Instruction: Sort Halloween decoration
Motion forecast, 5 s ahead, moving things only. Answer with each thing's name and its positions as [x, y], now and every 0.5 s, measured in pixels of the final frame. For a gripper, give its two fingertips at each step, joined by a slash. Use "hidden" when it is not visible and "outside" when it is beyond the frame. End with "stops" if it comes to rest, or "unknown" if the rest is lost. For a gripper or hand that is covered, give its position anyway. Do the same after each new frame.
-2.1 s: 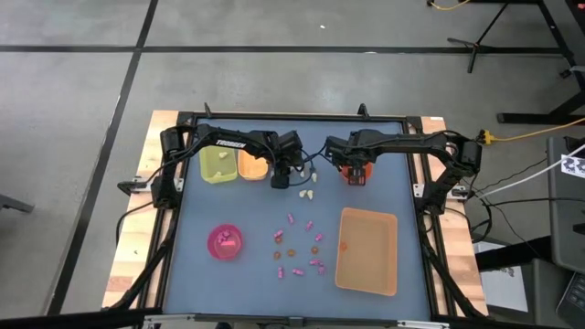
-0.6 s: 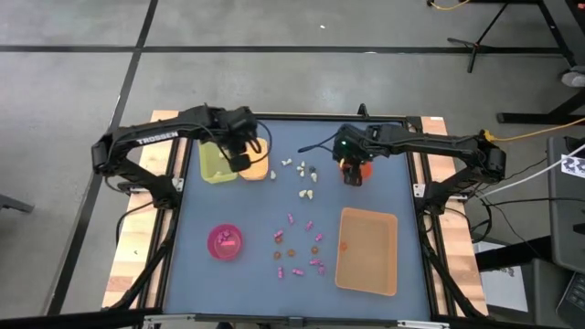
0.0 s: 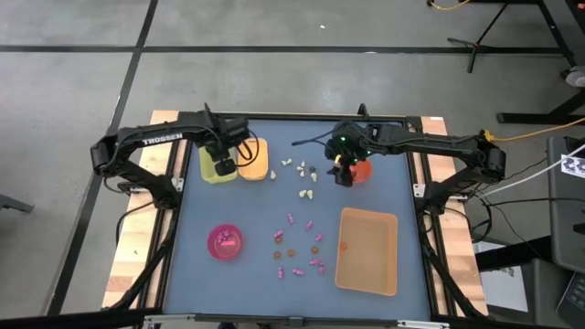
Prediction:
robot's right gripper: [327, 173]/[328, 160] [317, 184]/[317, 169] [317, 212]/[313, 196] [316, 236]/[310, 219] [311, 251]/[304, 234] [305, 254]/[299, 238] [307, 255]/[301, 241] [314, 255]/[306, 242] stops

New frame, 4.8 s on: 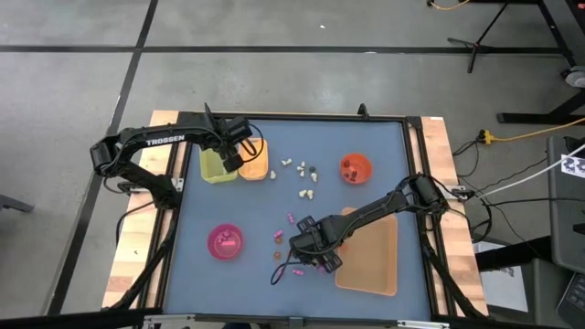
robot's left gripper: [227, 142]/[230, 149] [227, 142]/[230, 149] [227, 142]/[230, 149] [227, 142]/[230, 149] [227, 142]/[230, 149] [227, 142]/[230, 149] [227, 142]/[230, 149] [229, 141]/[233, 148] [237, 145]/[240, 153] [262, 150]/[263, 158] [290, 146]/[292, 153]
robot's right gripper: [318, 255]/[310, 242] [318, 255]/[310, 242] [317, 254]/[310, 243] [315, 251]/[311, 246] [315, 251]/[312, 246] [314, 247]/[311, 242] [334, 251]/[332, 244] [347, 250]/[346, 244] [348, 251]/[347, 244] [348, 255]/[347, 241] [343, 242]/[342, 230]

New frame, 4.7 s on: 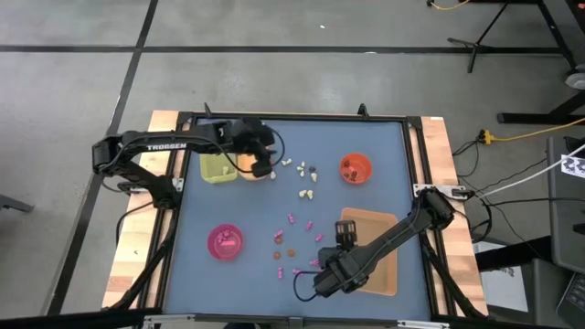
robot's left gripper: [275, 144]/[277, 152] [296, 148]/[297, 155] [296, 148]/[298, 155] [290, 155]/[292, 162] [290, 156]/[291, 163] [290, 156]/[292, 162] [291, 159]/[292, 166] [290, 161]/[291, 164] [290, 161]/[291, 163] [297, 155]/[298, 157] [289, 152]/[289, 154]
robot's right gripper: [346, 252]/[345, 239] [341, 233]/[340, 220] [342, 198]/[342, 185] [347, 175]/[349, 162] [346, 171]/[348, 158] [332, 177]/[334, 166] [321, 185]/[322, 174] stops

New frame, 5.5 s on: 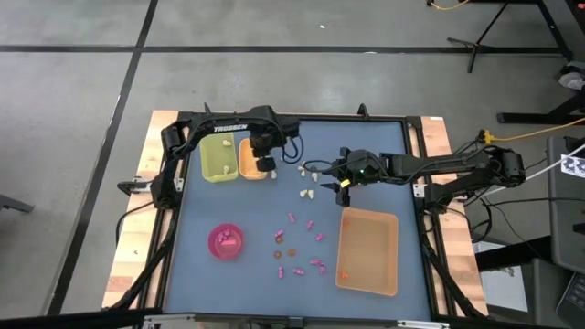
robot's left gripper: [258, 151]/[258, 153] [253, 151]/[253, 153] [254, 151]/[254, 153] [256, 150]/[257, 153] [270, 145]/[271, 151] [290, 149]/[291, 154] [286, 153]/[288, 158] [283, 157]/[284, 162] [284, 158]/[285, 160] [284, 158]/[285, 159] [285, 153]/[285, 155]

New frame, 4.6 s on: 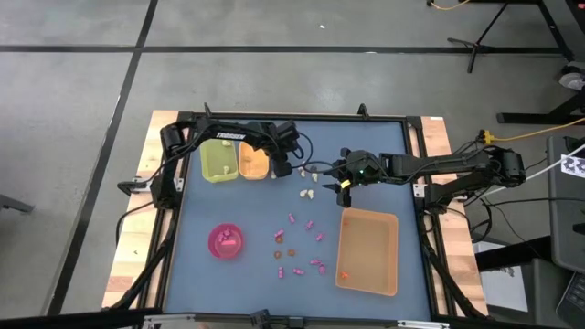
robot's left gripper: [284, 157]/[285, 159] [285, 152]/[285, 153] [285, 149]/[286, 151] [285, 153]/[286, 160] [284, 151]/[286, 158] [283, 152]/[284, 159] [283, 154]/[284, 158] [283, 157]/[283, 159] [283, 157]/[283, 159] [282, 153]/[282, 155] [262, 153]/[262, 155]

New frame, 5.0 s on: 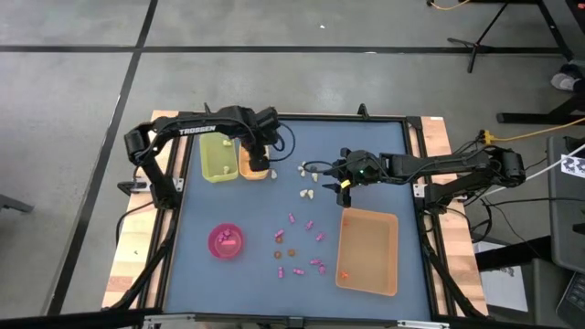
robot's left gripper: [262, 153]/[262, 155] [249, 152]/[250, 156] [258, 156]/[259, 163] [288, 177]/[287, 185] [299, 204]/[295, 211] [288, 219]/[285, 226] [287, 223]/[286, 231] [284, 228]/[284, 235] stops

